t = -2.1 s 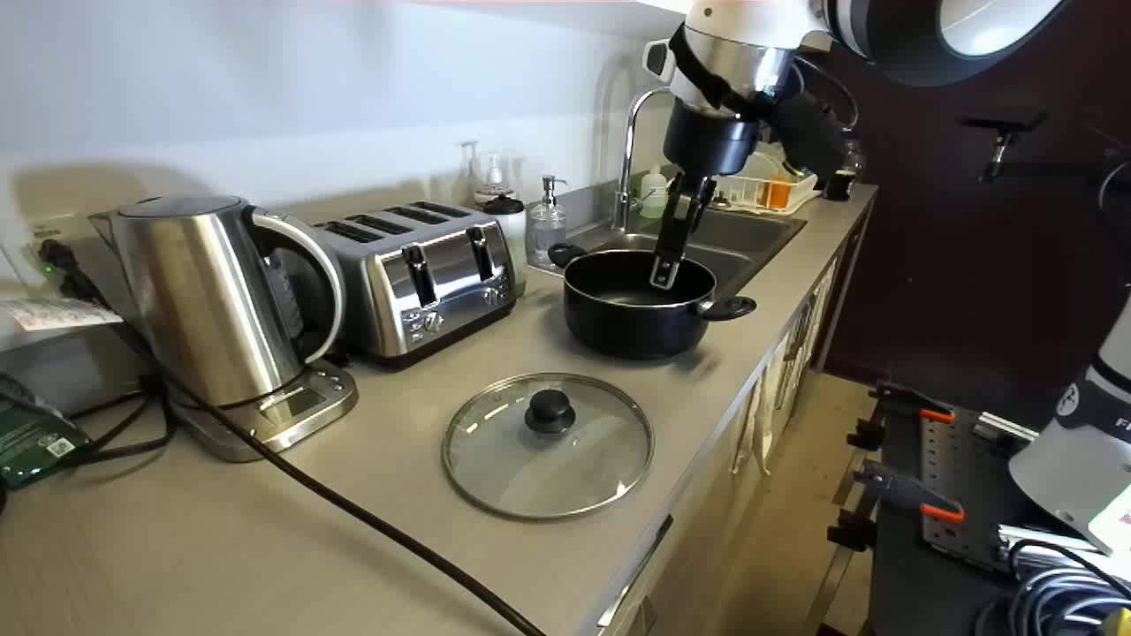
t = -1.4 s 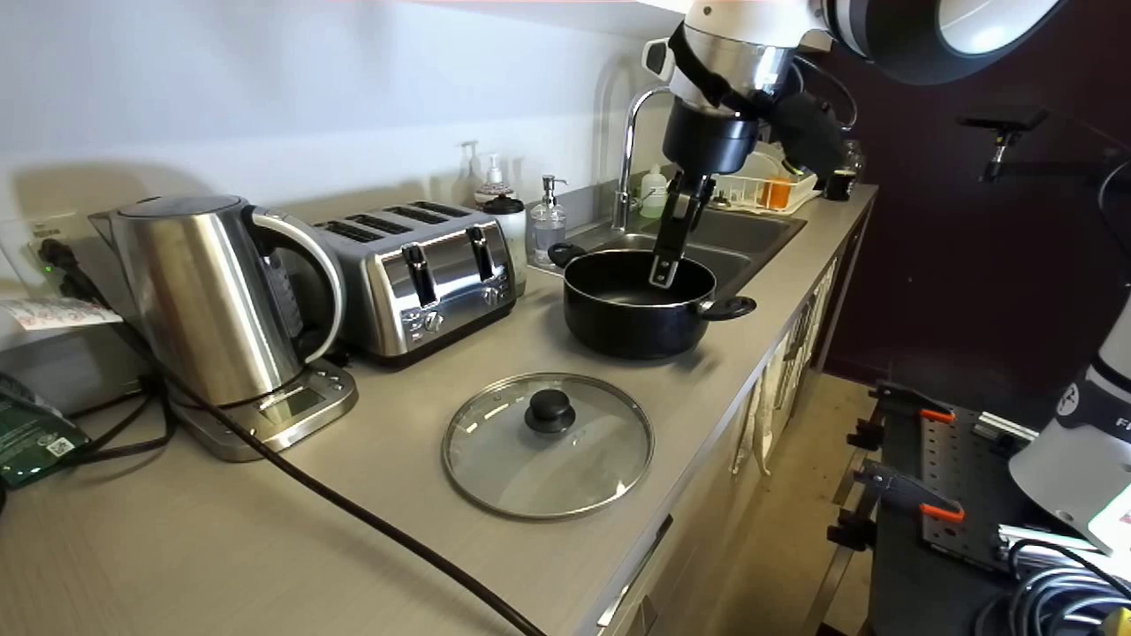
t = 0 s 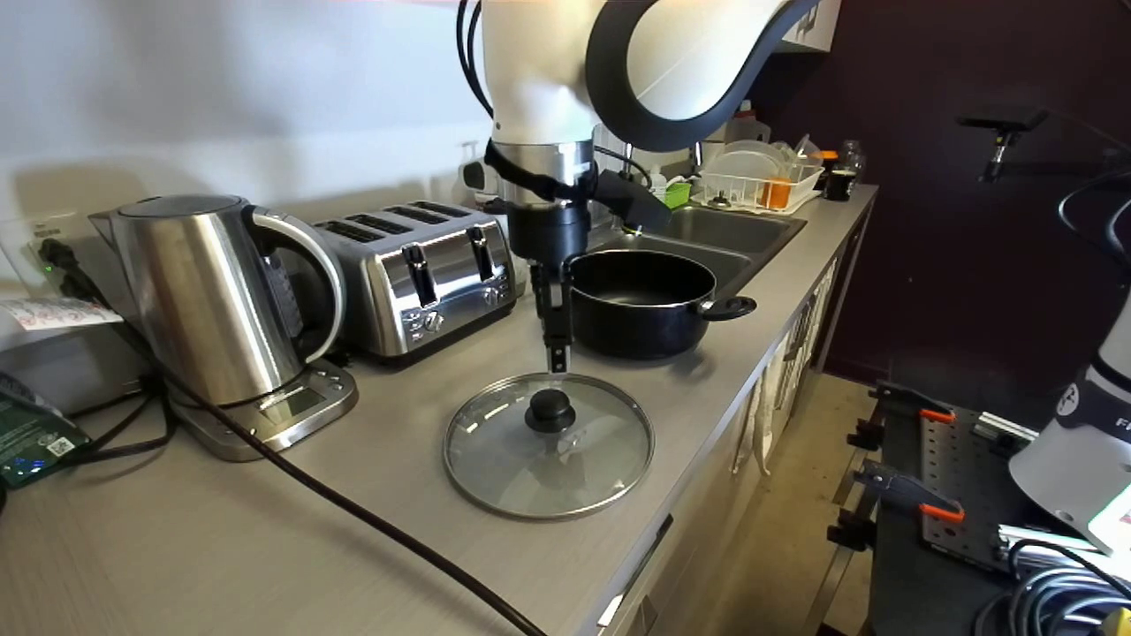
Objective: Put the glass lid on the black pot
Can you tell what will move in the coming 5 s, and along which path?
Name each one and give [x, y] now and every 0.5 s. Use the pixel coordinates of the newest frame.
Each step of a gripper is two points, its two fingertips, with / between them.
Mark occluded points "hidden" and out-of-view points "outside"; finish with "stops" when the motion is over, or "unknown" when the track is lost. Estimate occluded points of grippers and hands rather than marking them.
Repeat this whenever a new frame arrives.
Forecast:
glass lid with black knob: [548, 443] [548, 443] [548, 443] [547, 445] [545, 448] [542, 450] [534, 452] [516, 458] stops
gripper: [551, 328]/[557, 369] [553, 355]/[564, 396] [563, 365]/[575, 407] [567, 374]/[580, 417] [569, 394]/[579, 424] [571, 410]/[573, 413] [563, 406]/[567, 418] [529, 396]/[540, 432] [508, 397]/[524, 444] [492, 404]/[508, 450] [499, 399]/[518, 442]

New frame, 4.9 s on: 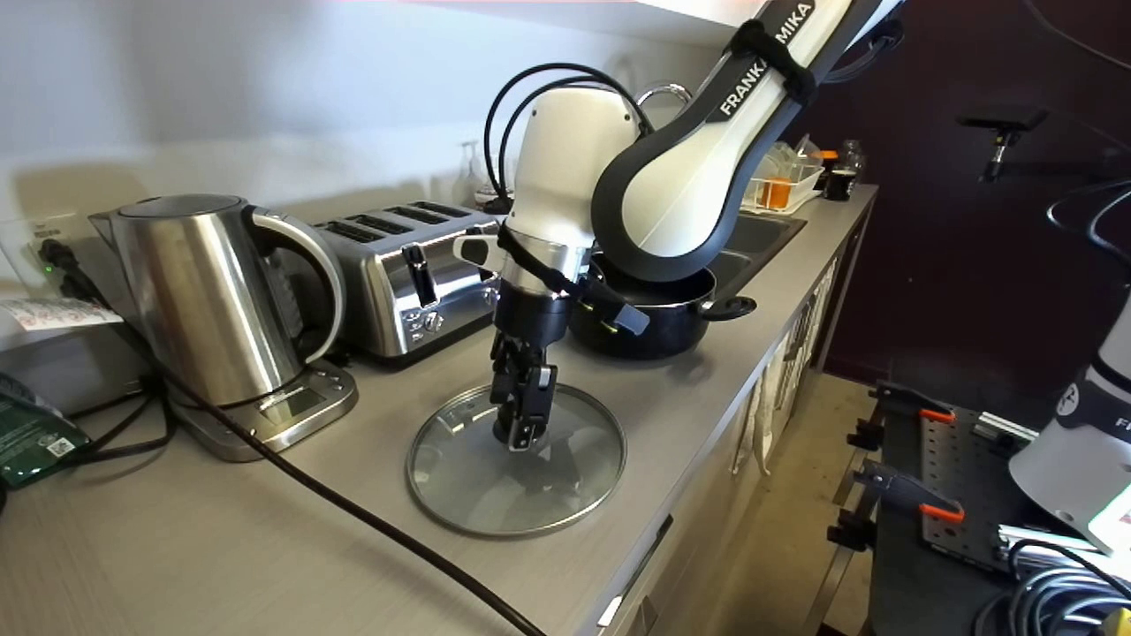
glass lid with black knob: [516, 458] [516, 458] [516, 461] [512, 462] [511, 470] [517, 459] [525, 422] [537, 360] [551, 313] [563, 293] [575, 278]
gripper: [497, 402]/[515, 446] [504, 398]/[523, 440] [512, 411]/[528, 444] [510, 413]/[521, 436] [510, 417]/[521, 440] [512, 407]/[526, 431] [524, 367]/[537, 391] [541, 309]/[545, 330] [558, 267]/[551, 284] [572, 255]/[557, 269] [585, 245]/[567, 254]

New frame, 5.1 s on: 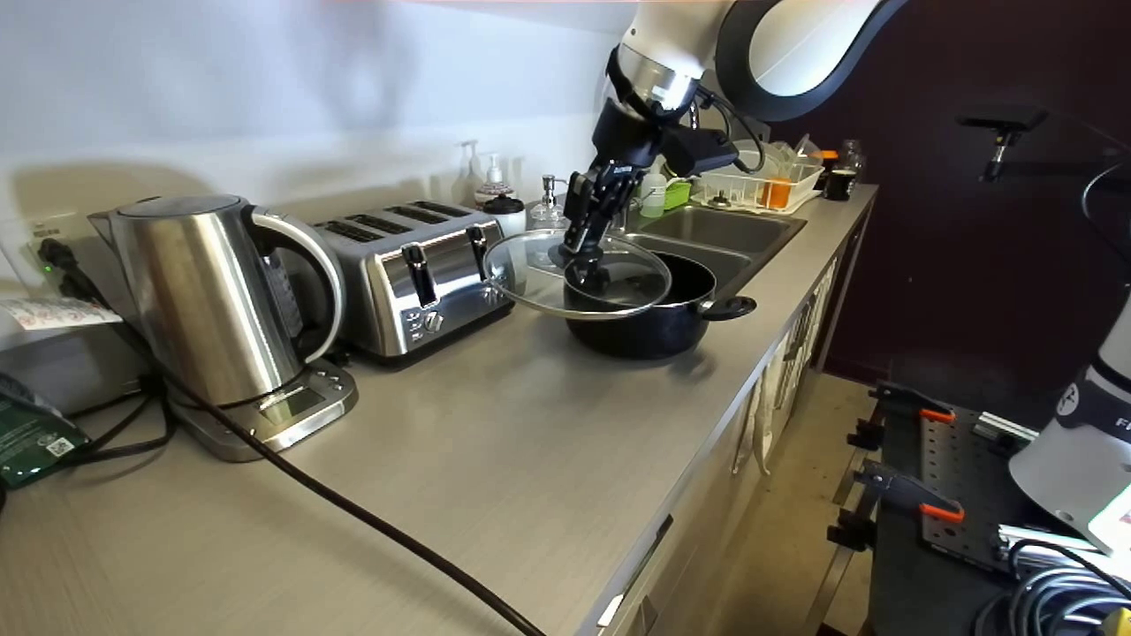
glass lid with black knob: [578, 274] [588, 261] [602, 250] [613, 256] [622, 263] [631, 270] stops
gripper: [589, 242]/[569, 249] [600, 231]/[579, 236] [614, 224]/[593, 227] [628, 226]/[606, 228] [637, 235]/[616, 238] [642, 245]/[620, 247] stops

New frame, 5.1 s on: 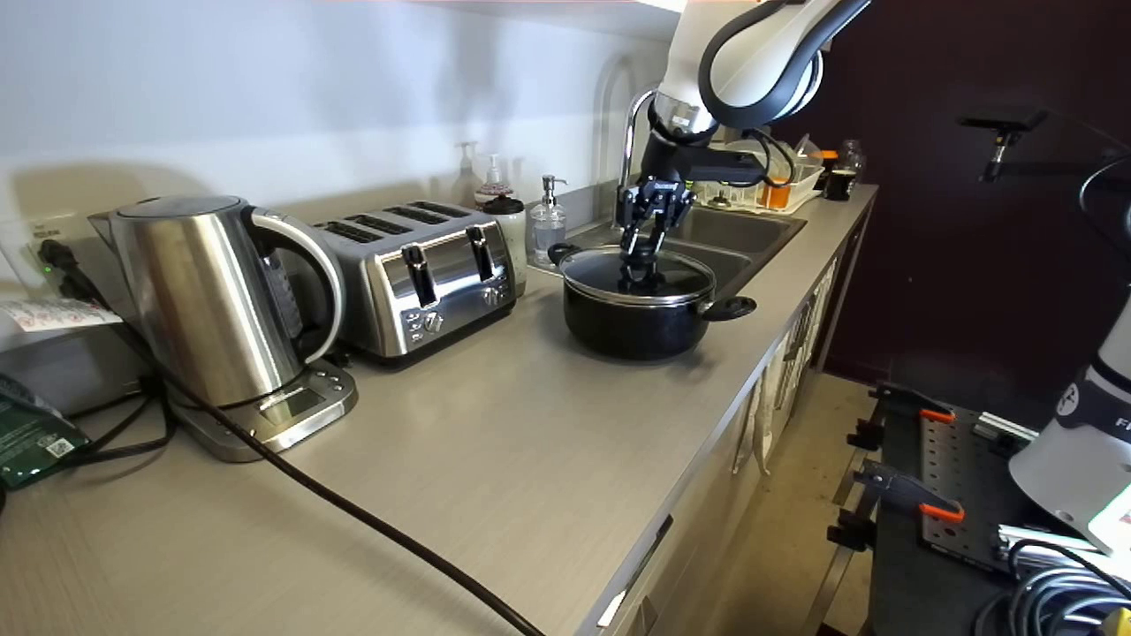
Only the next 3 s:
gripper: [649, 250]/[626, 252] [650, 252]/[627, 253] [651, 252]/[628, 253] [655, 251]/[632, 252] [658, 249]/[635, 252] [664, 244]/[631, 247] [669, 231]/[625, 235]

